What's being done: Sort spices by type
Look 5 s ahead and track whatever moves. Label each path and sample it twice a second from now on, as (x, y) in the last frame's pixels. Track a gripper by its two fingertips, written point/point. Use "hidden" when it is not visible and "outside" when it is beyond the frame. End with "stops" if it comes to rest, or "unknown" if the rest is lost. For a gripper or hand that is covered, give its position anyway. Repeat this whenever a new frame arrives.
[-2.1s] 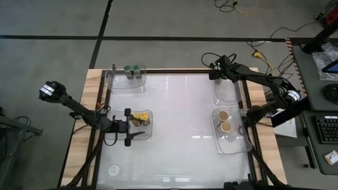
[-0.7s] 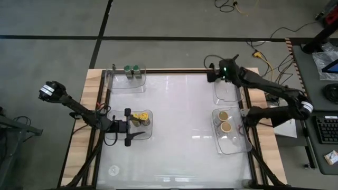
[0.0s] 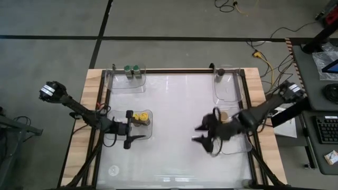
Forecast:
dark-capped spice jar: (247, 184) hidden hidden hidden hidden hidden hidden (202, 183) hidden hidden hidden
robot's right gripper: (192, 137)/(194, 128) (224, 174)/(231, 167) (245, 189)/(253, 180) outside/(258, 181) outside/(256, 181) outside/(260, 182) outside/(259, 182) (226, 182)/(231, 176) (199, 141)/(201, 135) (195, 111)/(193, 105) (196, 101)/(190, 98)

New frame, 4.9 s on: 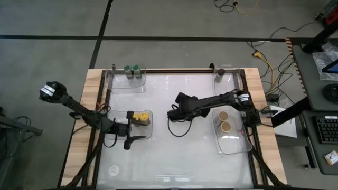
robot's right gripper: (197, 102)/(192, 99) (191, 99)/(185, 98) (191, 100)/(183, 97) (191, 108)/(187, 96) (184, 105)/(185, 95) (183, 105)/(184, 96) (184, 102)/(186, 93) (184, 104)/(187, 95) (186, 101)/(187, 95) (215, 86)/(215, 80) (220, 84)/(221, 78)

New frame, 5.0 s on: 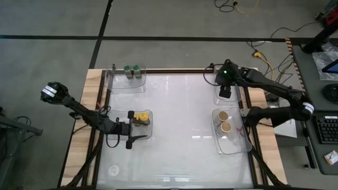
robot's right gripper: (220, 84)/(221, 78) (219, 85)/(221, 80) (220, 86)/(221, 80) (219, 86)/(220, 80) (220, 86)/(222, 78) (226, 90)/(229, 82) (223, 90)/(226, 84) (223, 90)/(227, 84) (220, 88)/(224, 87) (219, 86)/(224, 87) (217, 86)/(222, 88)

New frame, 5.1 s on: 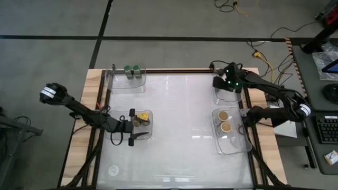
robot's left gripper: (149, 123)/(149, 132) (149, 123)/(149, 132) (149, 126)/(148, 136) (145, 120)/(144, 131) (138, 108)/(139, 118) (140, 110)/(137, 120) (135, 106)/(133, 116) (133, 110)/(131, 120) (134, 109)/(133, 118) stops
robot's right gripper: (217, 86)/(221, 87) (218, 83)/(223, 85) (220, 82)/(225, 83) (204, 85)/(206, 82) (201, 108)/(201, 107) (213, 105)/(213, 105) (217, 107)/(217, 107) (212, 108)/(212, 108) (212, 114)/(212, 114) stops

